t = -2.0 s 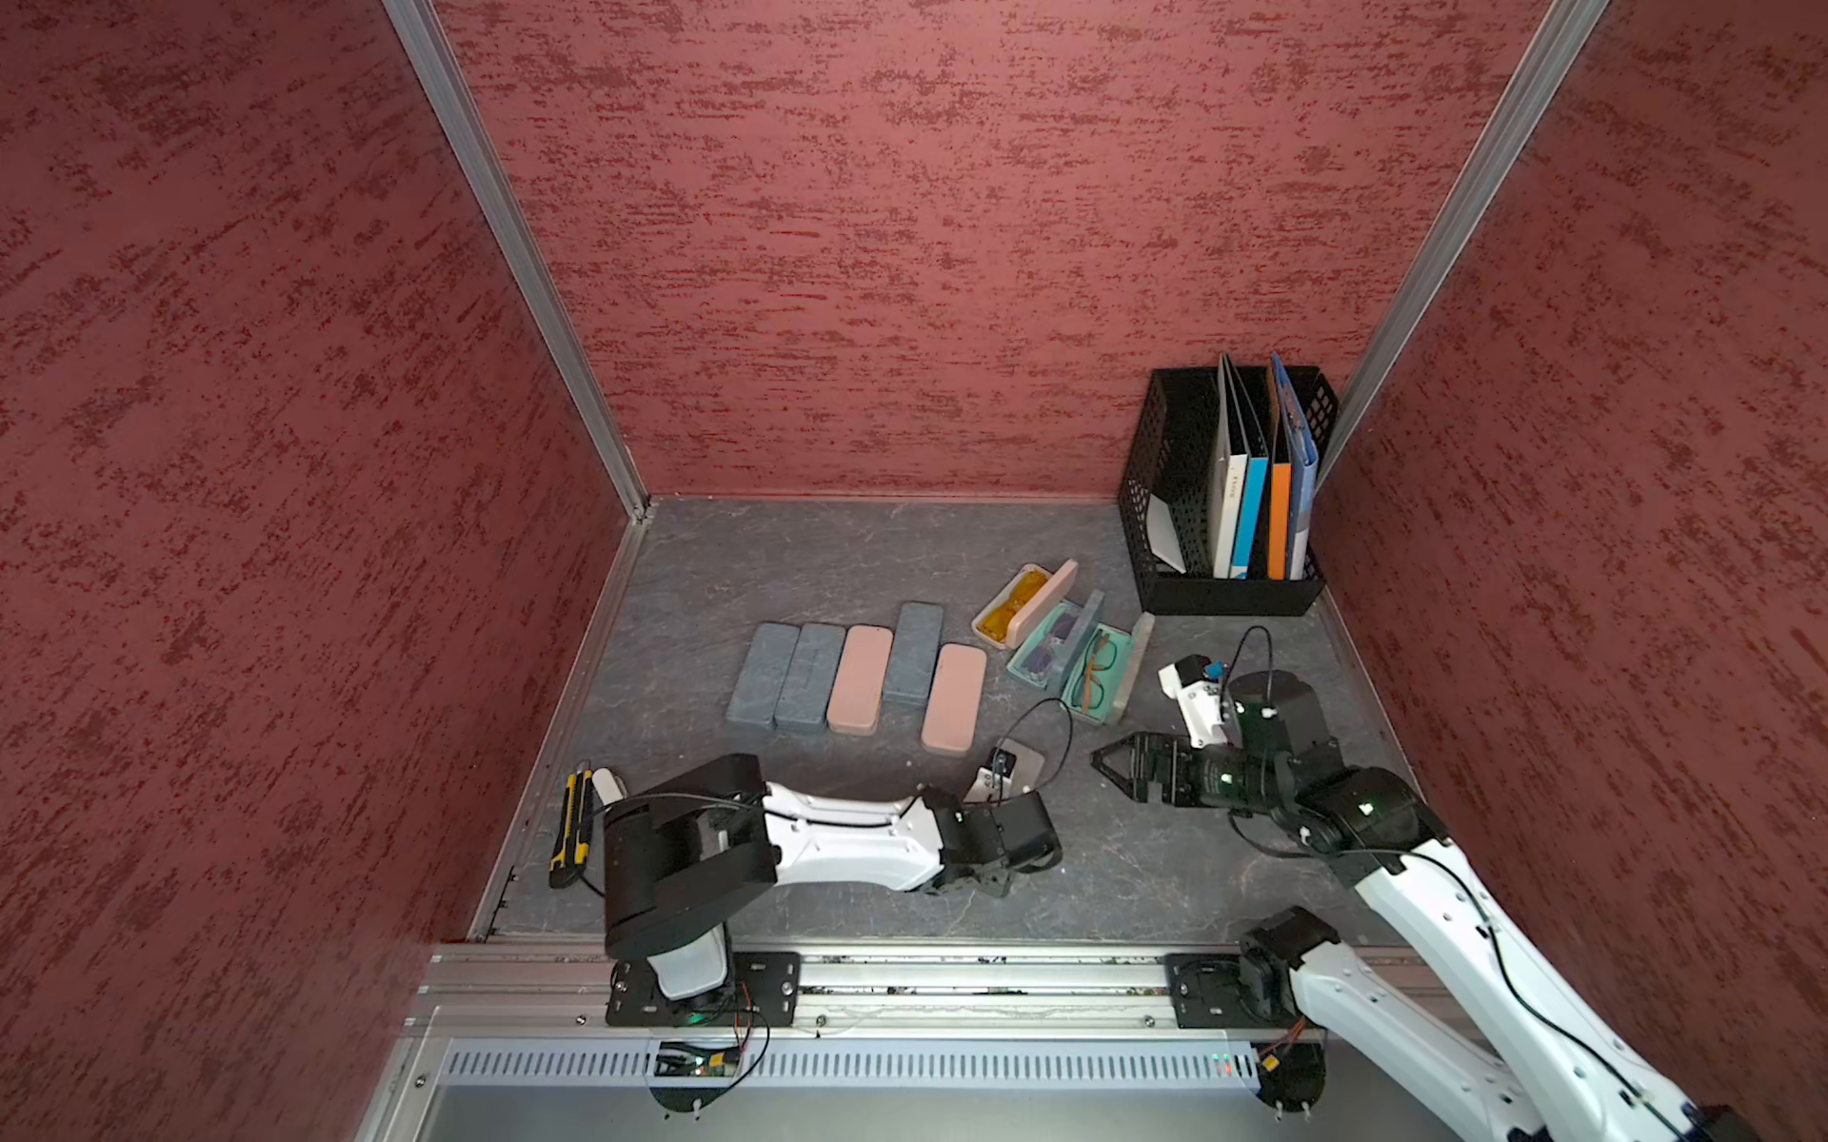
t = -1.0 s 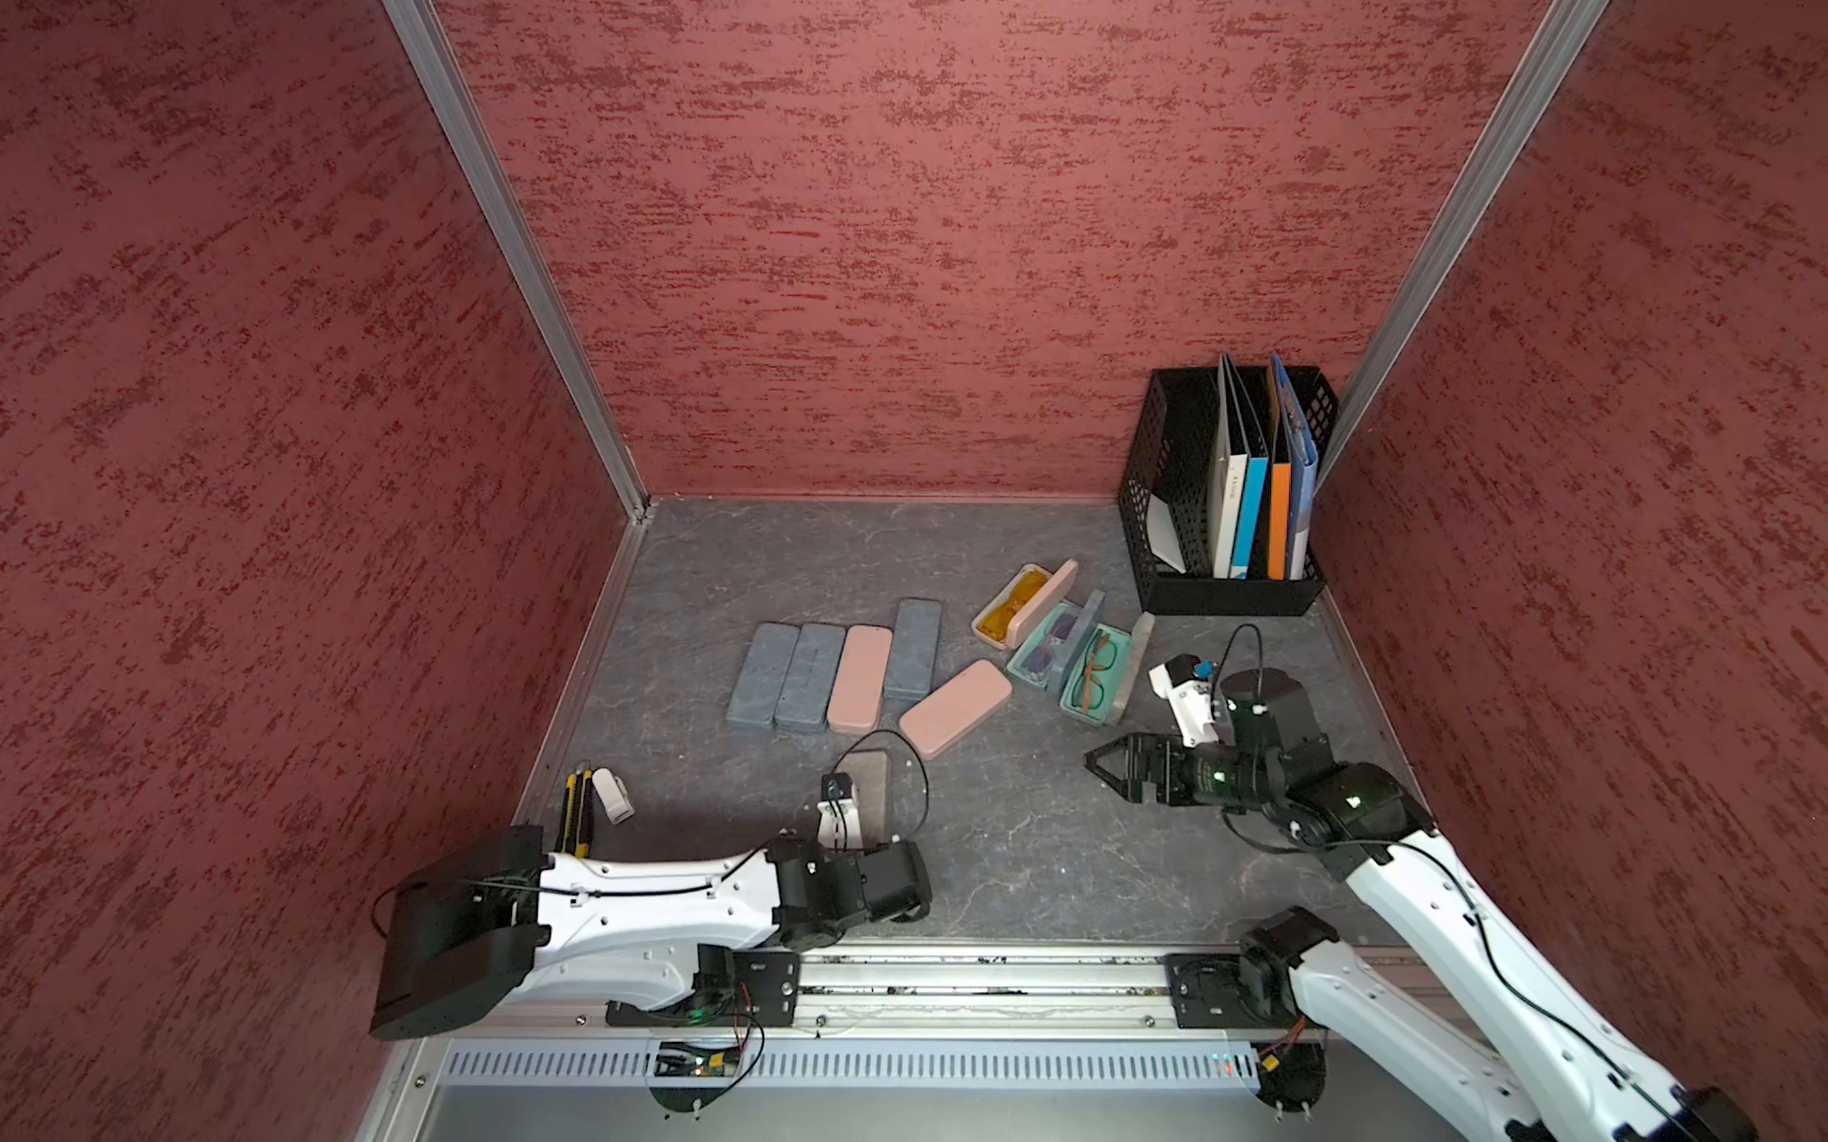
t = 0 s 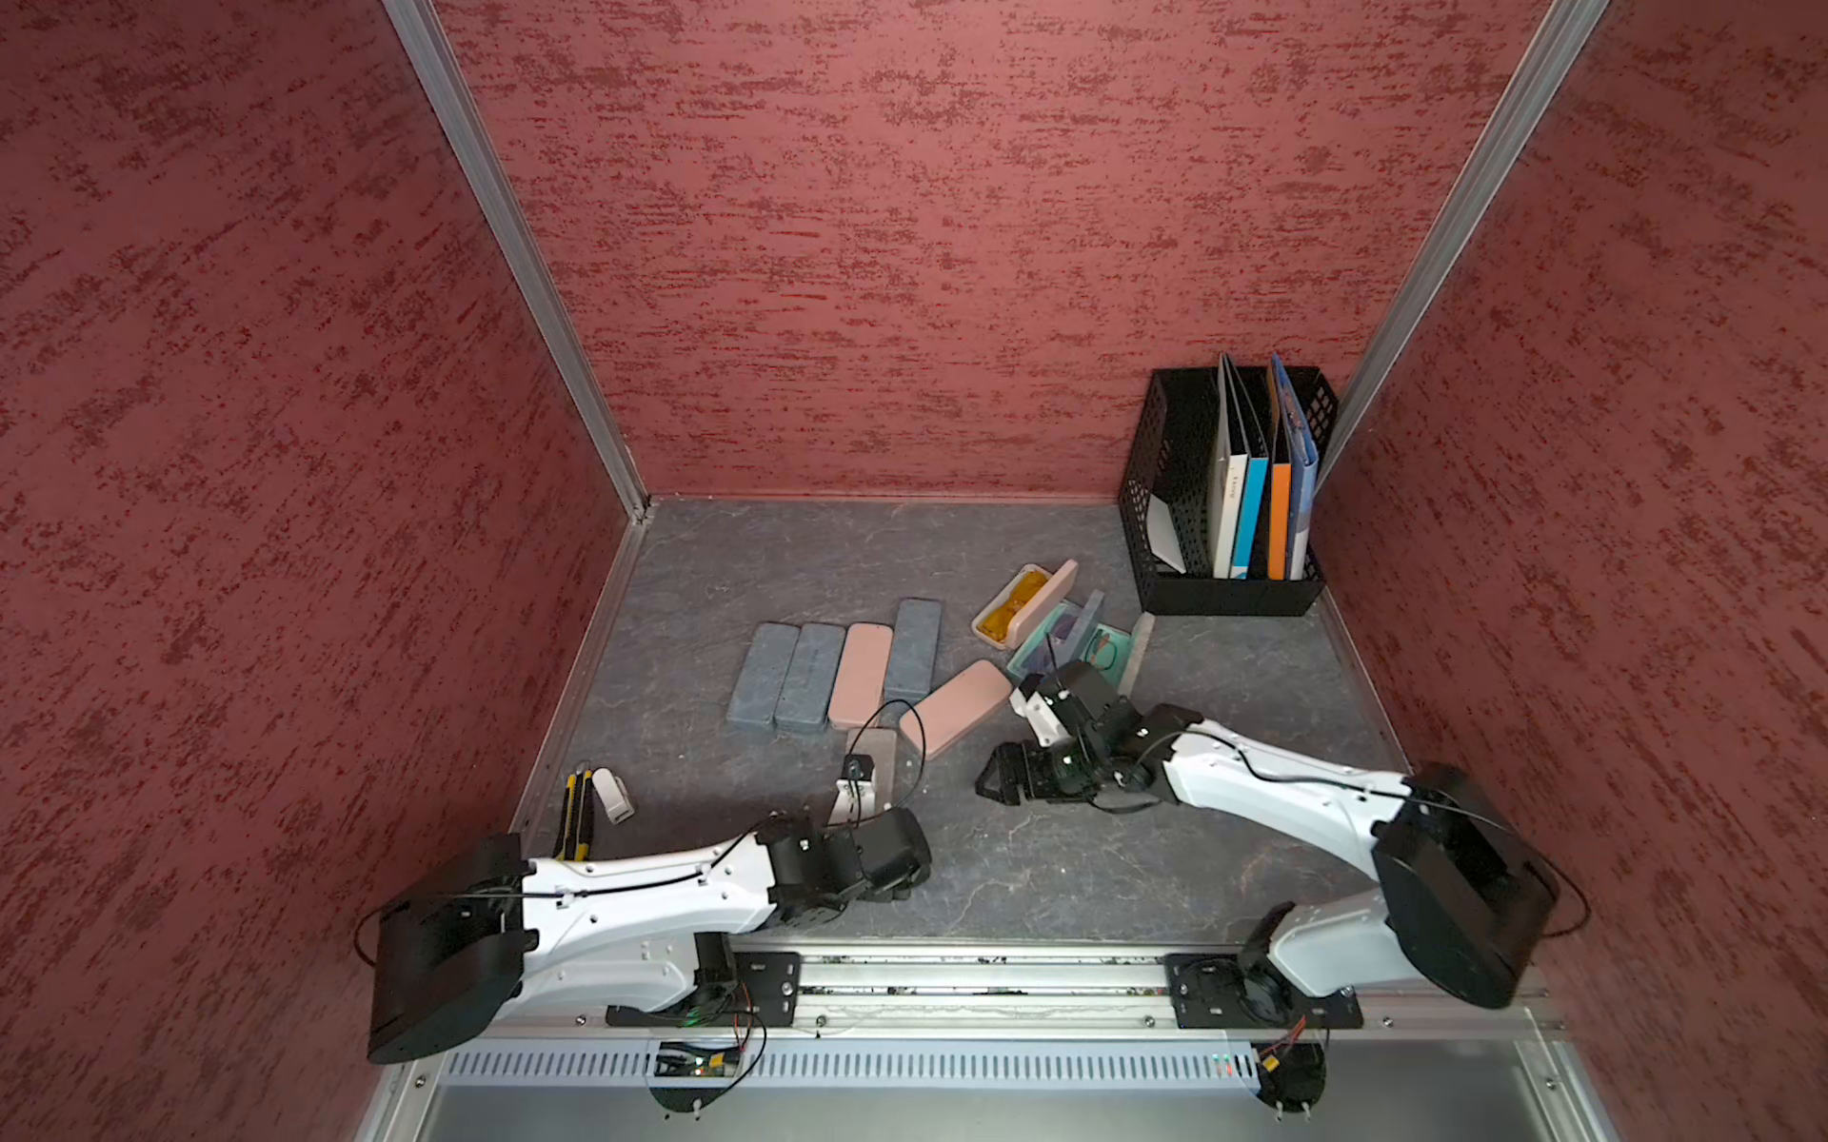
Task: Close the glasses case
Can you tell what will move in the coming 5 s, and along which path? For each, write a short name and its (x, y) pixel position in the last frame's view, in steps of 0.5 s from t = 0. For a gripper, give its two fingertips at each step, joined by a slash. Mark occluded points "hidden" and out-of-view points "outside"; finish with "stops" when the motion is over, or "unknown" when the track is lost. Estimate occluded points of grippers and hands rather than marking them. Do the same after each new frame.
pink glasses case: (954, 705) (949, 695) (943, 685) (940, 679) stops
robot's left gripper: (834, 848)/(901, 854) (816, 851)/(887, 853) (806, 857)/(877, 860) (803, 856)/(875, 860) (802, 855)/(875, 858) (807, 851)/(880, 855) (883, 826)/(959, 848) (940, 848)/(1015, 888) (931, 851)/(1004, 889) (924, 843)/(999, 877) (951, 829)/(1023, 857)
robot's right gripper: (981, 786)/(1031, 786) (940, 727)/(972, 730) (939, 695)/(965, 697) (949, 673)/(977, 673) (947, 664)/(976, 664) (941, 658)/(970, 659) (1048, 594)/(1096, 603) (1106, 656)/(1154, 670) (1122, 680)/(1151, 686) (1135, 695)/(1153, 698) (1137, 725)/(1161, 728)

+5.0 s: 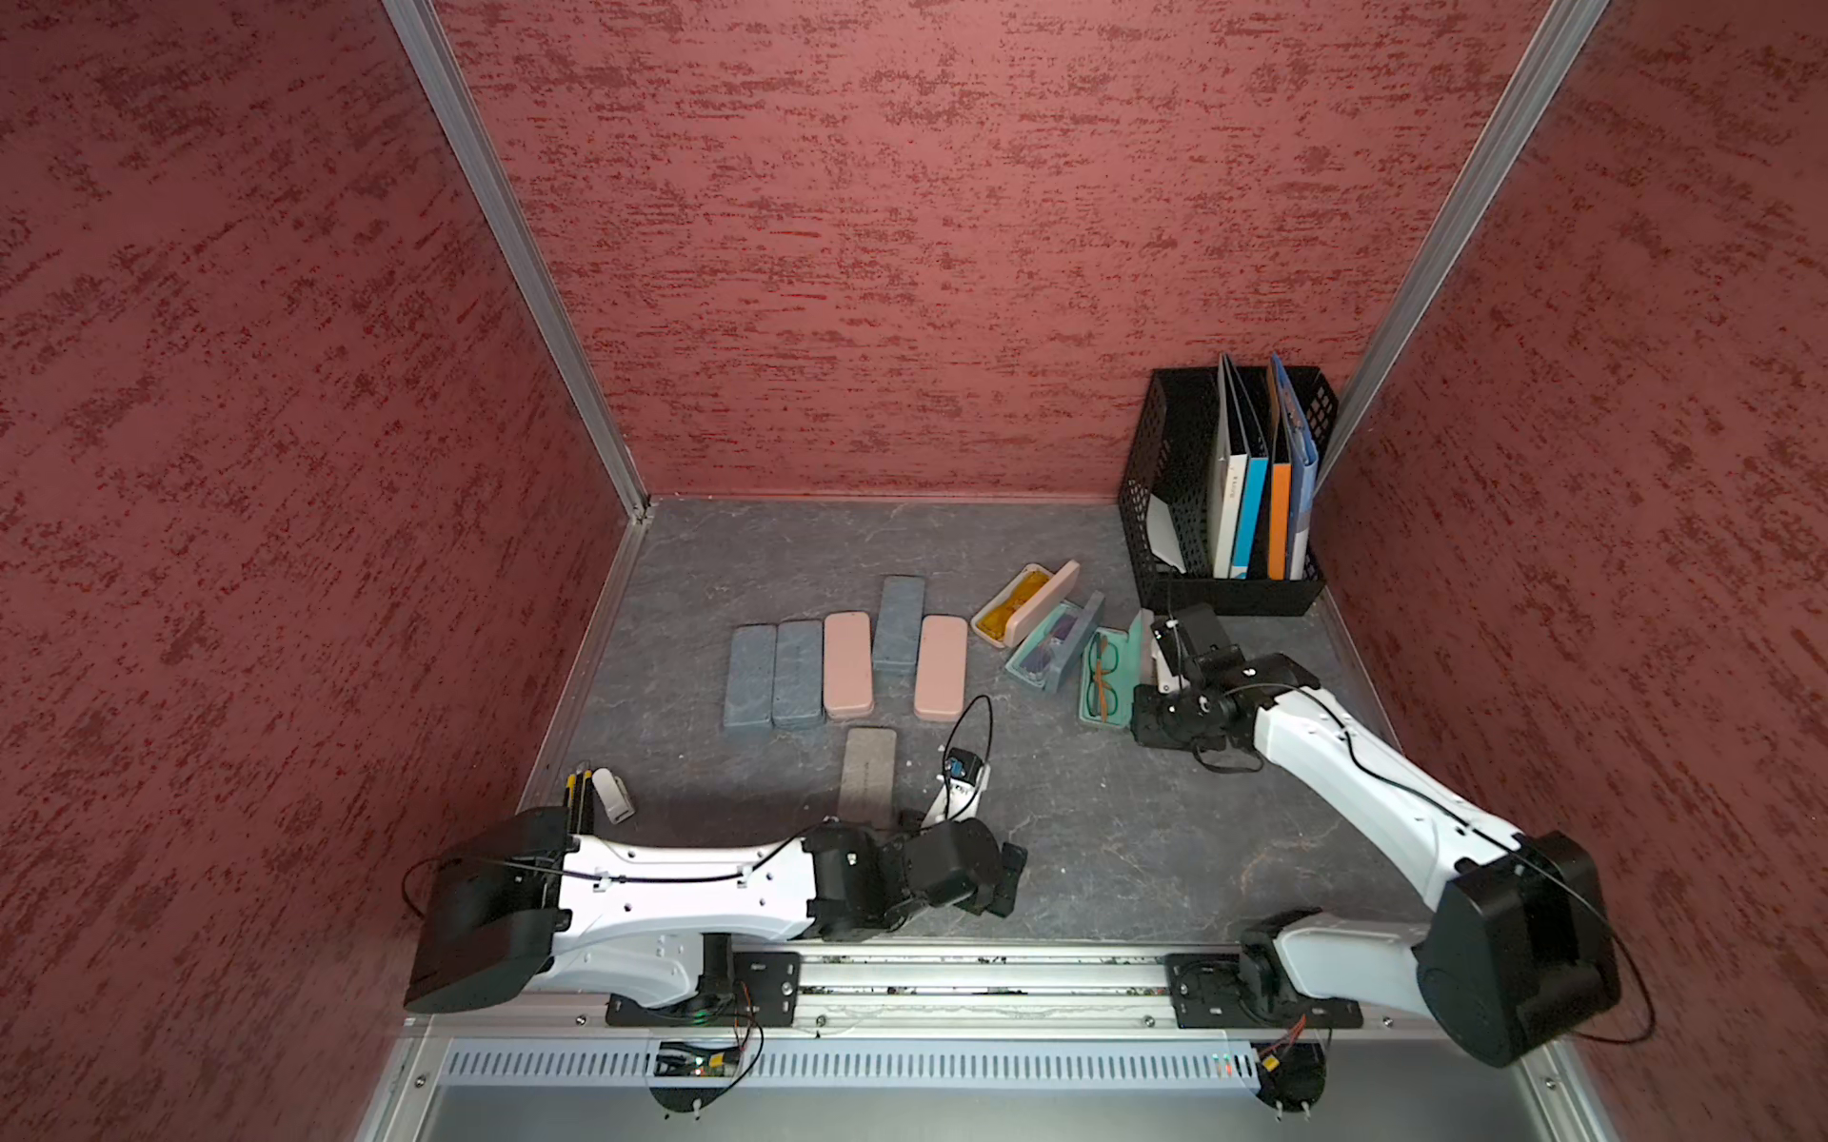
taupe glasses case with green lining: (1114, 674) (1117, 674) (1119, 674) (1123, 674) (1127, 686) (1142, 733) (1139, 728) (1128, 721) (1126, 718) (1120, 719) (1105, 719)
robot's left gripper: (951, 829)/(1024, 857) (1043, 773)/(1079, 777) (1063, 722)/(1086, 721) (1079, 697)/(1101, 696) (1086, 717)/(1103, 717) (1093, 768)/(1123, 771) (1062, 773)/(1092, 775) (1086, 758)/(1098, 758) (1082, 760)/(1096, 759) (1037, 755)/(1108, 765) (933, 770)/(1004, 783)
robot's right gripper: (1137, 725)/(1162, 728) (1151, 688)/(1171, 696) (1147, 681)/(1163, 688) (1142, 684)/(1156, 690) (1147, 685)/(1161, 691) (1150, 687)/(1166, 694) (1168, 687)/(1185, 696) (1159, 703)/(1165, 708) (1121, 727)/(1131, 732) (1122, 679)/(1175, 702) (1083, 733)/(1136, 744)

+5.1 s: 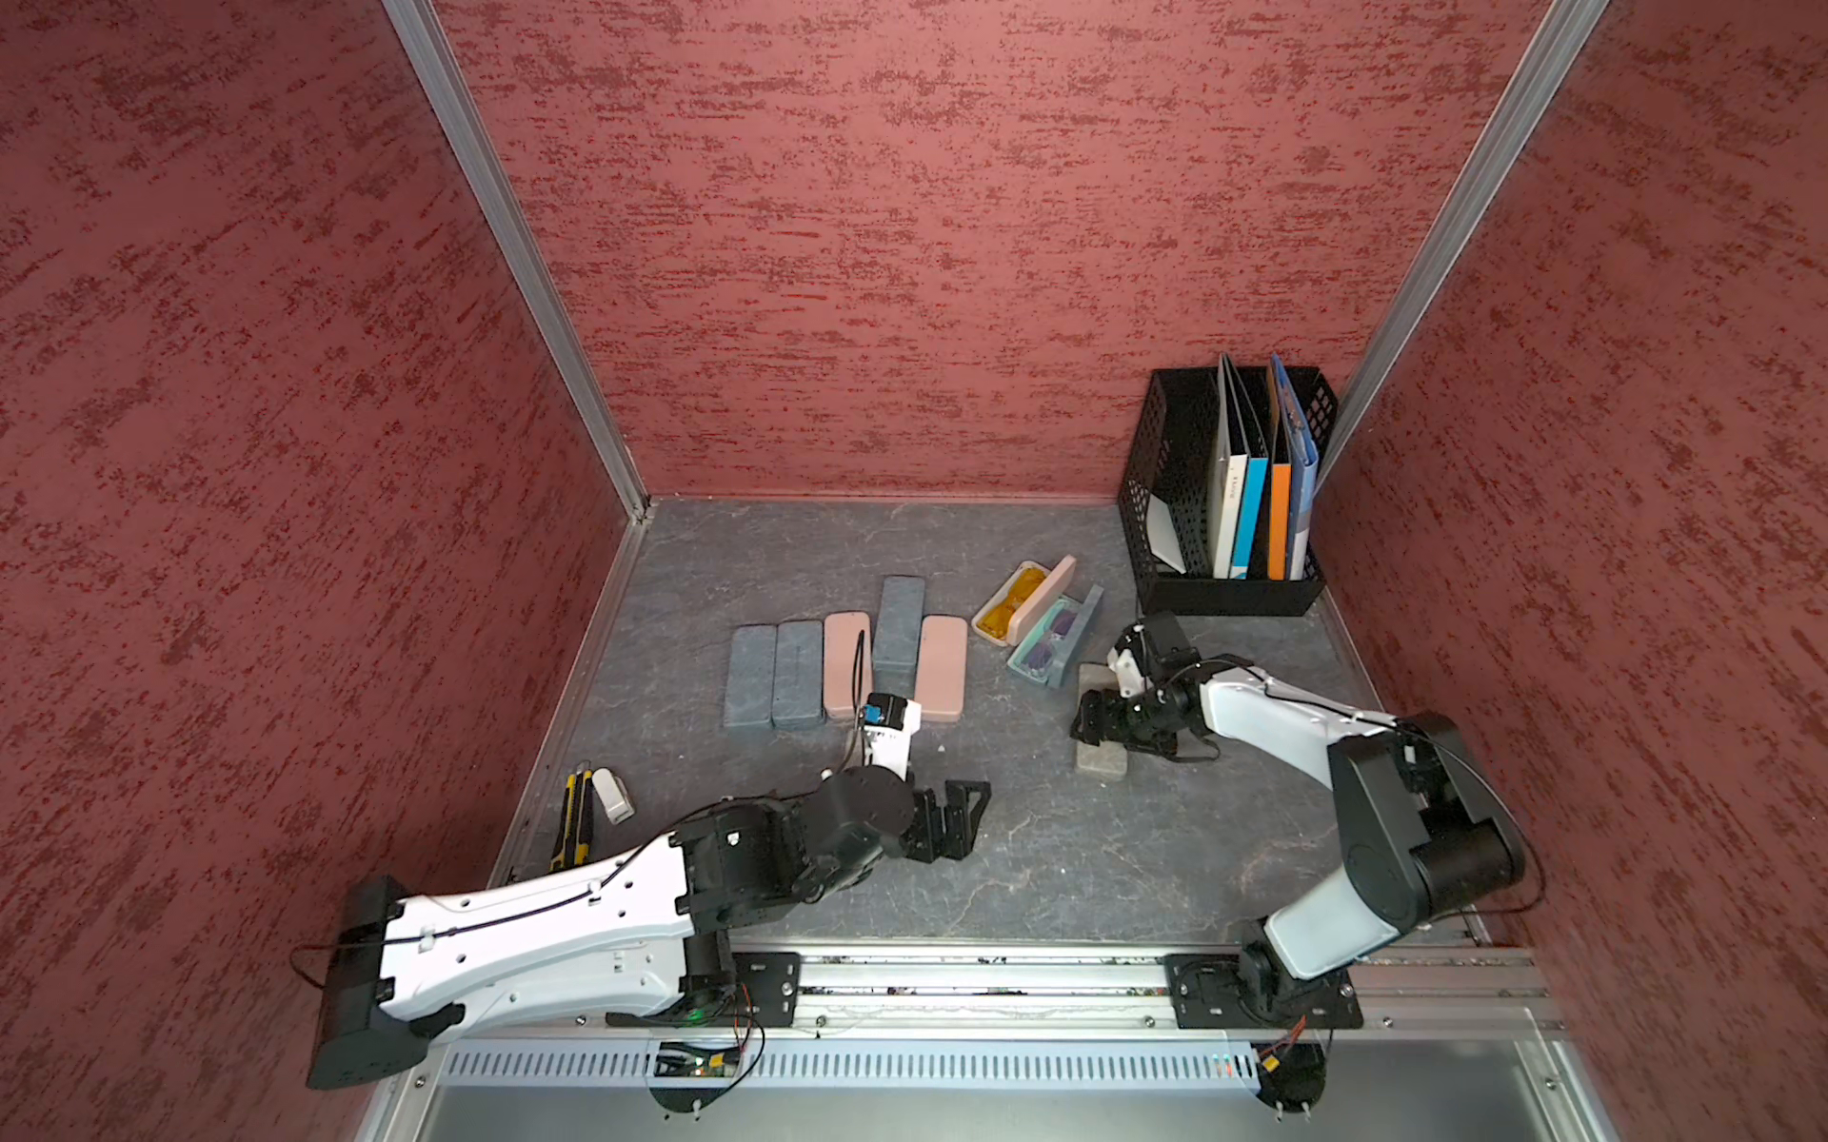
taupe glasses case with green lining: (1102, 719) (1023, 766) (936, 794) (907, 794) stops
blue-grey glasses case with teal lining: (1054, 637) (1054, 637) (1054, 637) (1054, 637) (1054, 637) (1049, 637) (1055, 641) (1070, 656) (1087, 673) (1107, 698) (1113, 718)
robot's left gripper: (917, 778)/(988, 791) (881, 778)/(951, 789) (874, 789)/(943, 799) (866, 791)/(935, 801) (917, 786)/(984, 794) (943, 797)/(1009, 803) (943, 795)/(1009, 801) (946, 795)/(1012, 801) (957, 788)/(1023, 795) (983, 776)/(1047, 781) (1011, 740)/(1073, 735)
robot's right gripper: (1074, 732)/(1124, 741) (1011, 798)/(1056, 798) (890, 816)/(935, 817) (898, 815)/(955, 818) (1048, 707)/(1105, 726) (1049, 644)/(1099, 662) (1064, 650)/(1094, 657) (1088, 655)/(1103, 656) (1118, 681)/(1129, 681) (1143, 713)/(1154, 713) (1148, 737)/(1161, 737)

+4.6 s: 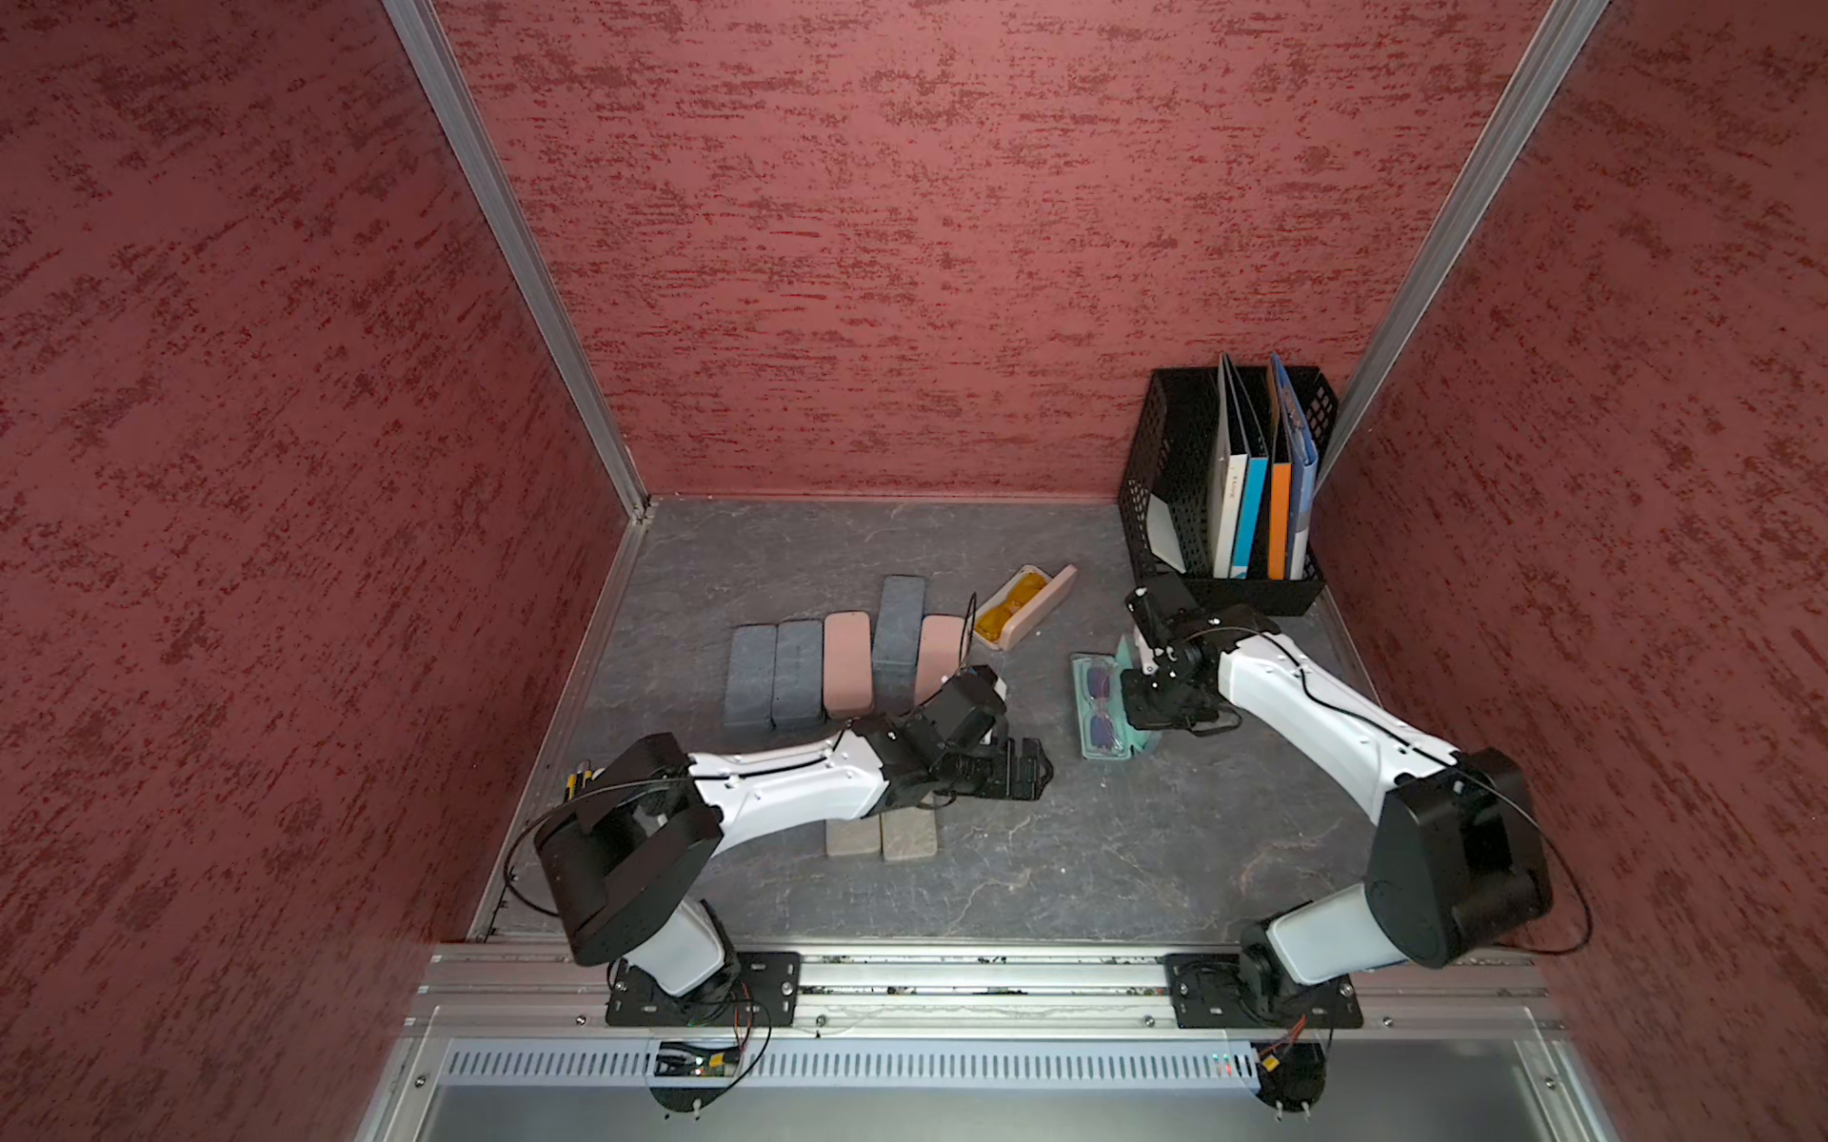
blue-grey glasses case with teal lining: (1111, 702) (1113, 721) (1112, 740) (1101, 767) (1092, 779) stops
robot's left gripper: (987, 770)/(1051, 773) (1017, 734)/(1078, 728) (1024, 711)/(1085, 700) (1007, 735)/(1069, 726) (992, 751)/(1058, 749) (1002, 759)/(1044, 757) (1024, 771)/(1038, 770) (1037, 771)/(1049, 771) stops
robot's right gripper: (1145, 717)/(1157, 716) (1150, 740)/(1163, 740) (1146, 748)/(1158, 747) (1125, 770)/(1141, 769) (1103, 788)/(1144, 788) (1122, 750)/(1167, 762) (1124, 764)/(1137, 772) (1120, 764)/(1131, 770) (1126, 767)/(1138, 773) (1125, 775)/(1135, 780) (1113, 776)/(1122, 780)

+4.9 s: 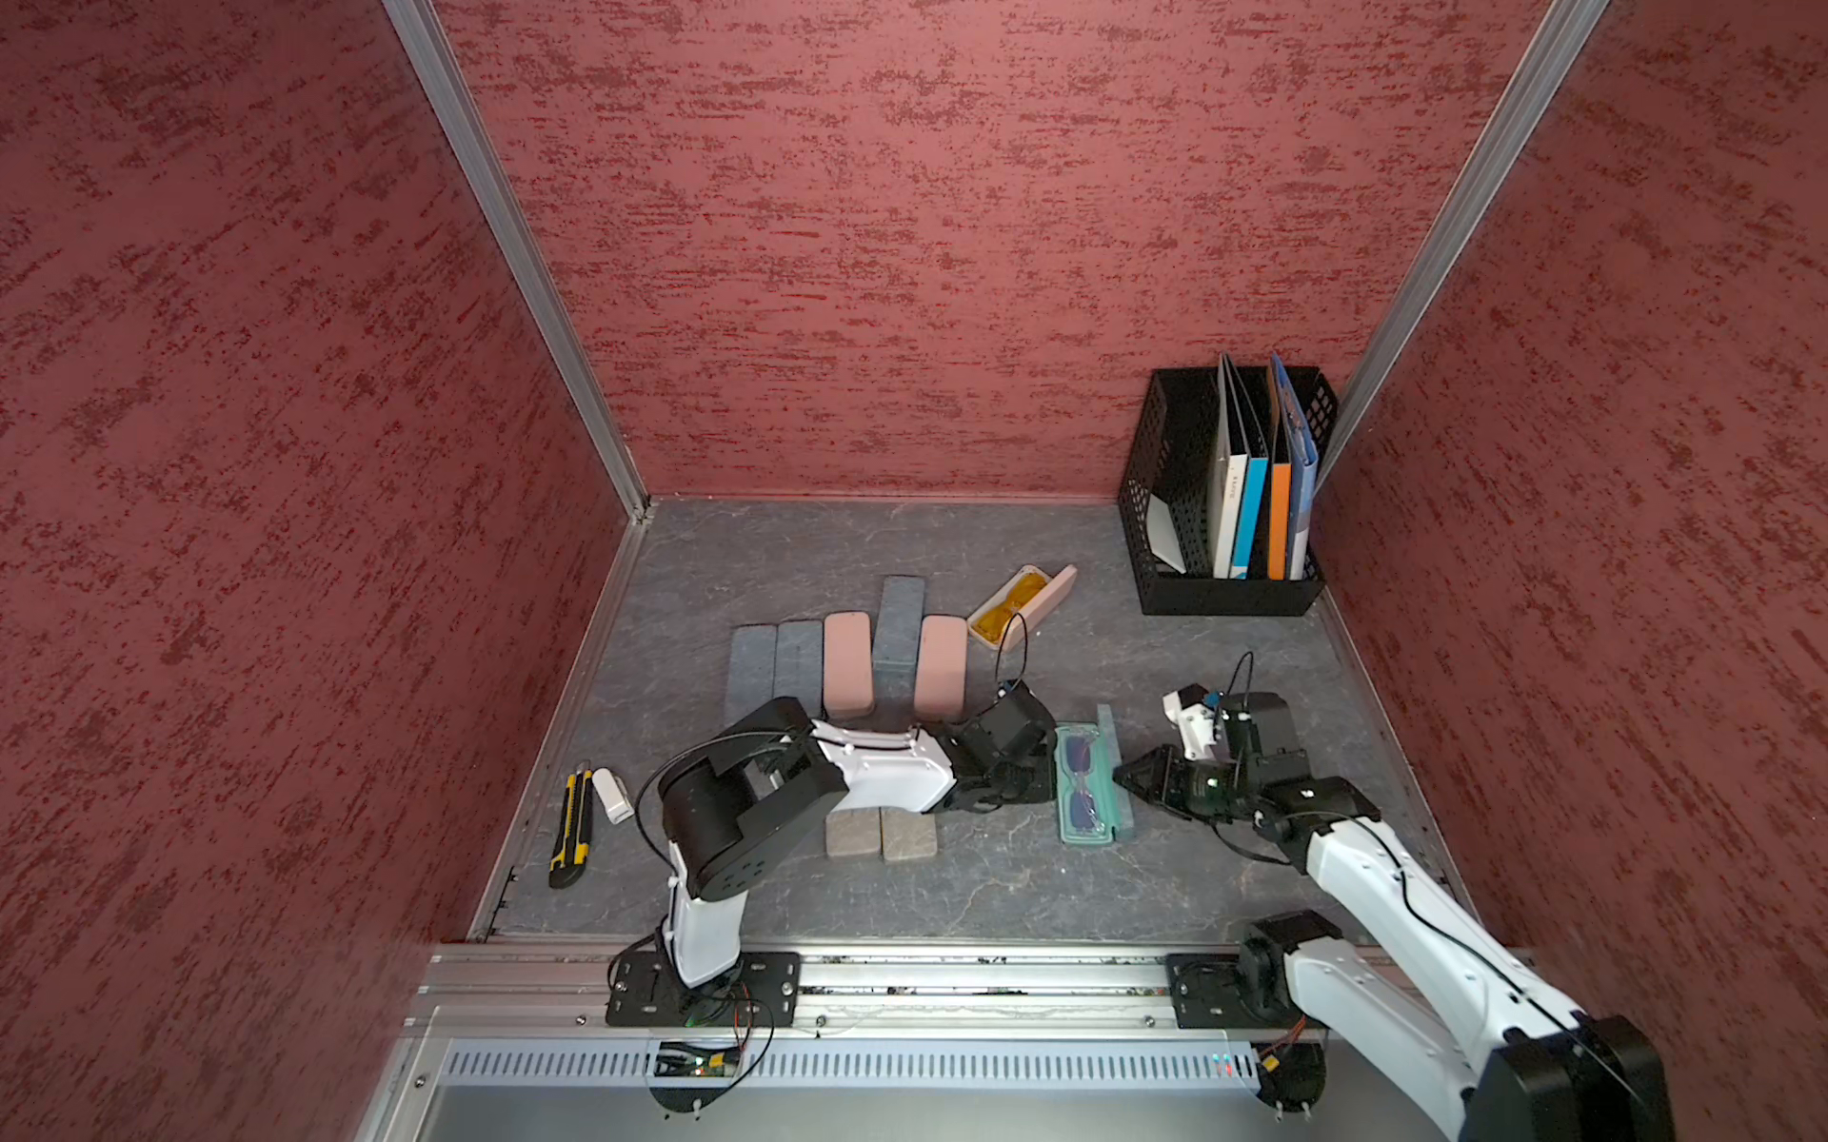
blue-grey glasses case with teal lining: (1091, 779) (1089, 779) (1087, 779) (1085, 779) (1073, 779) (1026, 771) (988, 758) (999, 759) (993, 764) (969, 778) (957, 785)
robot's left gripper: (1046, 780)/(1055, 779) (1046, 781)/(1055, 780) (1025, 779)/(1043, 778) (970, 745)/(1038, 750) (908, 760)/(977, 772) (901, 767)/(971, 780) (879, 774)/(948, 784) (876, 783)/(946, 793) (860, 787)/(927, 797) stops
robot's right gripper: (1116, 775)/(1125, 780) (1094, 776)/(1103, 779) (1084, 767)/(1122, 776) (1086, 785)/(1130, 800) (1059, 779)/(1094, 790) (1007, 794)/(1040, 798) (984, 784)/(1015, 782) (1031, 765)/(1077, 766) (987, 745)/(1018, 747) (958, 766)/(985, 771) (964, 759)/(999, 769)

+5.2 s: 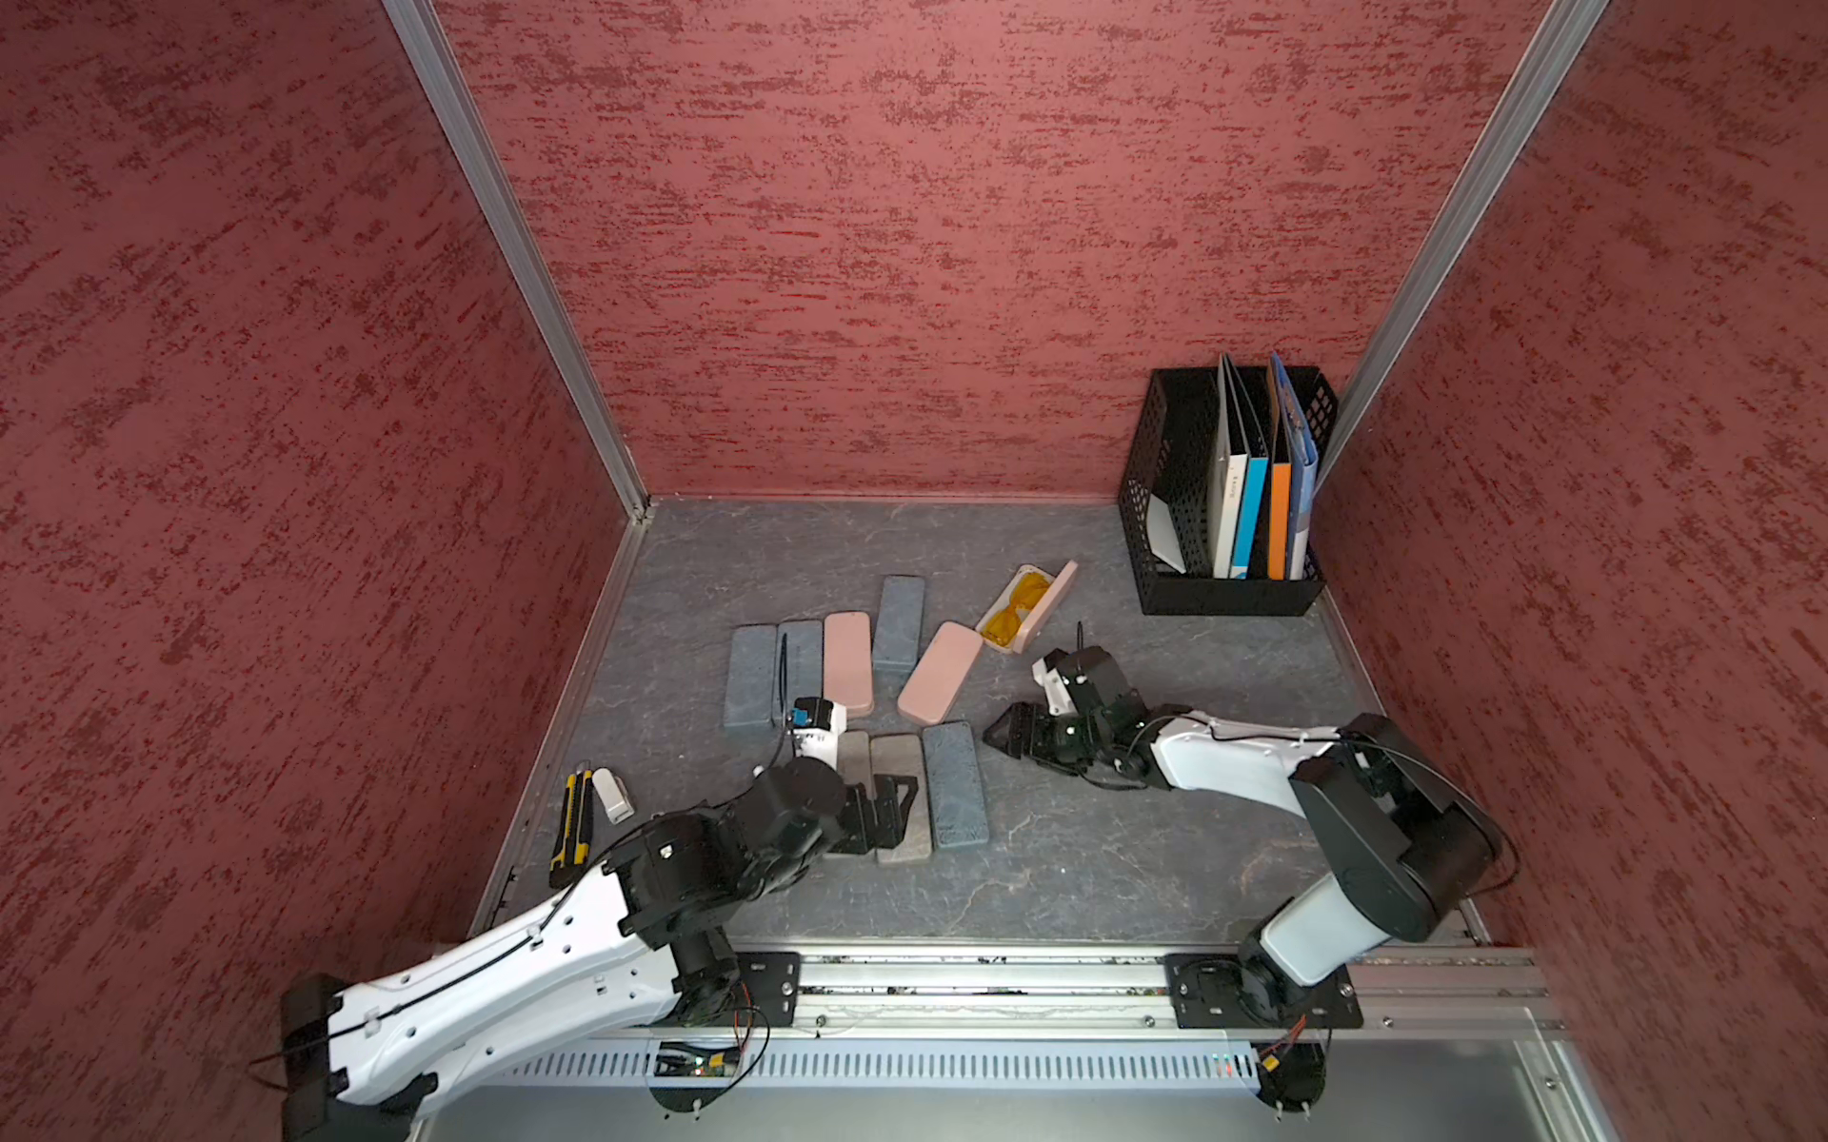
blue-grey glasses case: (900, 625) (900, 625) (900, 625) (900, 625) (898, 627) (897, 648) (897, 674) stops
robot's left gripper: (846, 783)/(915, 785) (858, 737)/(901, 726) (869, 677)/(910, 663) (885, 596)/(918, 586) (899, 555)/(902, 554) (898, 590)/(899, 590) (883, 607)/(902, 604) (921, 549)/(960, 543) (973, 562)/(990, 558) (983, 562)/(996, 558) (989, 582)/(1000, 579)
robot's right gripper: (985, 735)/(1021, 748) (959, 681)/(981, 691) (952, 643)/(971, 652) (958, 635)/(980, 647) (969, 646)/(990, 657) (972, 668)/(993, 679) (966, 670)/(986, 682) (1026, 612)/(1049, 629) (1051, 580)/(1069, 594) stops

